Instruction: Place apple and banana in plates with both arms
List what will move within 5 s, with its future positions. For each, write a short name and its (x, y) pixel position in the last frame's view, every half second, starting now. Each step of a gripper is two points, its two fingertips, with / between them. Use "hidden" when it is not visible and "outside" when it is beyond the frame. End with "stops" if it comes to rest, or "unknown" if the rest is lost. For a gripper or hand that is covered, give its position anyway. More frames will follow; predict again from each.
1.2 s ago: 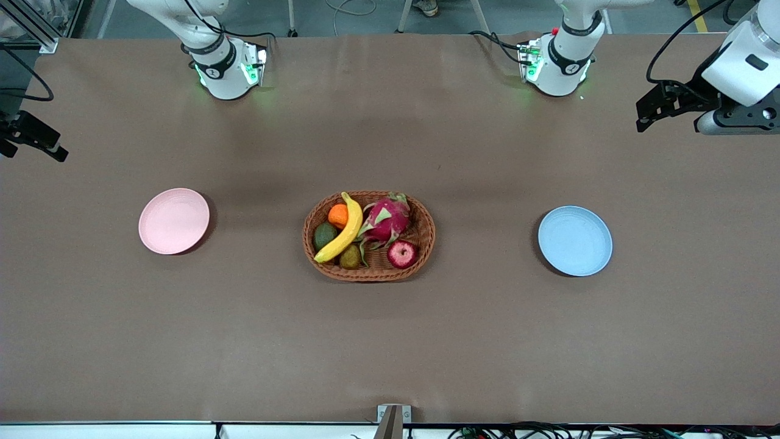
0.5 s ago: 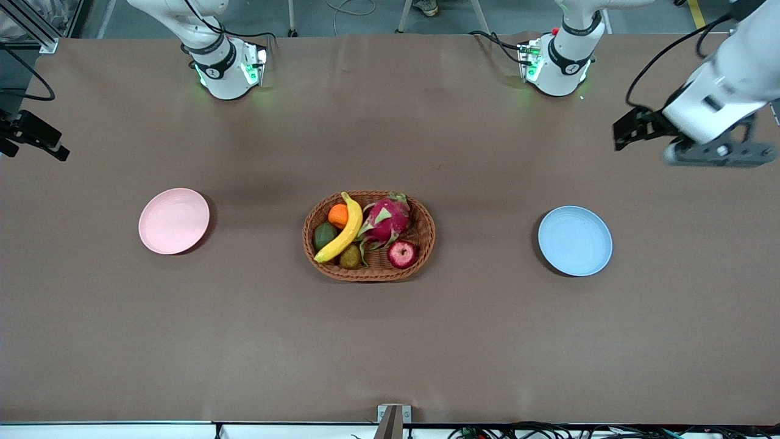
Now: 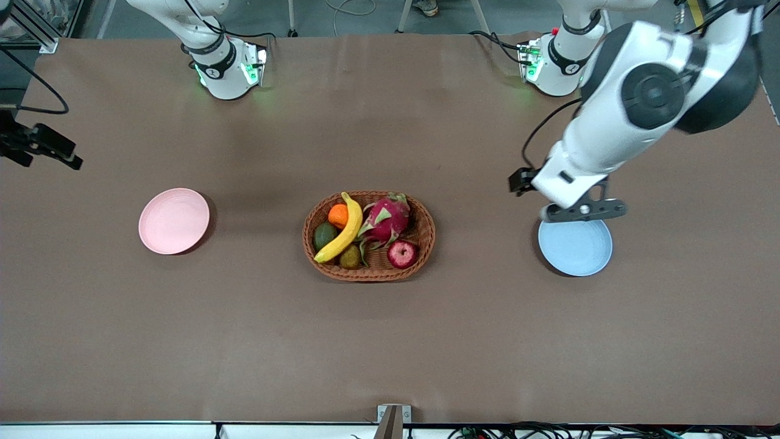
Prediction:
yellow banana: (345, 229) (345, 229) (345, 229) (345, 229) (345, 229) (345, 230) (342, 232) (338, 234) (301, 236) (206, 237) (162, 220)
red apple: (401, 254) (401, 254) (401, 254) (401, 254) (401, 254) (405, 256) (462, 257) (534, 259) (580, 254) (584, 244) (584, 245)
robot's left gripper: (520, 192)/(563, 189) (442, 217)/(477, 205) (399, 246)/(427, 228) (385, 257)/(410, 238) (384, 260)/(407, 242) (387, 260)/(407, 245) (440, 262)/(462, 244) (523, 260)/(547, 246) (563, 255)/(584, 244) (567, 244)/(588, 234) (566, 244)/(587, 236)
robot's right gripper: (33, 164)/(79, 165) (132, 202)/(175, 197) (279, 216)/(315, 223) (316, 227)/(346, 244) (330, 231)/(354, 246) (335, 234)/(353, 245) (339, 236)/(352, 245) (339, 241)/(350, 249) (297, 239)/(311, 245) (203, 244)/(217, 245) (161, 225)/(175, 223)

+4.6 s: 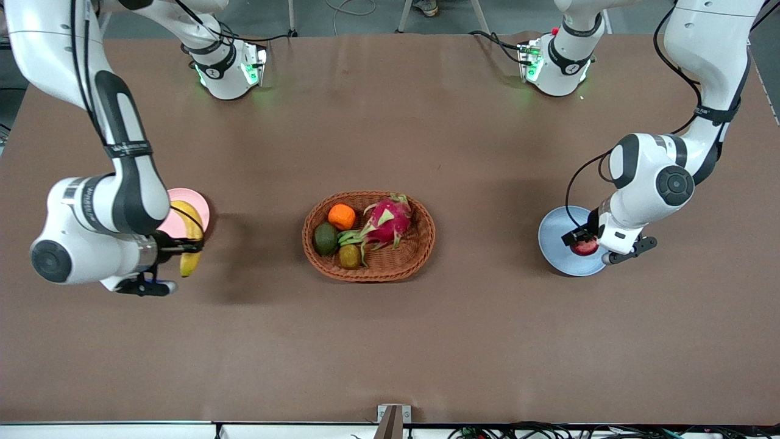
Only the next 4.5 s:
yellow banana: (189, 237) (158, 217) (168, 218) (178, 218) stops
red apple: (584, 243) (583, 245) (570, 238) (558, 231) (563, 222) stops
robot's left gripper: (567, 243)/(588, 233) (566, 245)/(588, 236) (565, 246)/(587, 237) (562, 249)/(590, 239) (579, 245)/(610, 236) (616, 231)/(656, 225) (656, 189)/(705, 183) (660, 142)/(715, 141) (644, 128)/(697, 128) (642, 129)/(695, 128)
robot's right gripper: (190, 242)/(204, 242) (158, 223)/(171, 222) (173, 222)/(186, 221) (165, 222)/(189, 221) (99, 218)/(135, 218) (17, 213)/(66, 212) (4, 203)/(55, 205) outside/(49, 191) (6, 183)/(56, 185) (19, 163)/(67, 165)

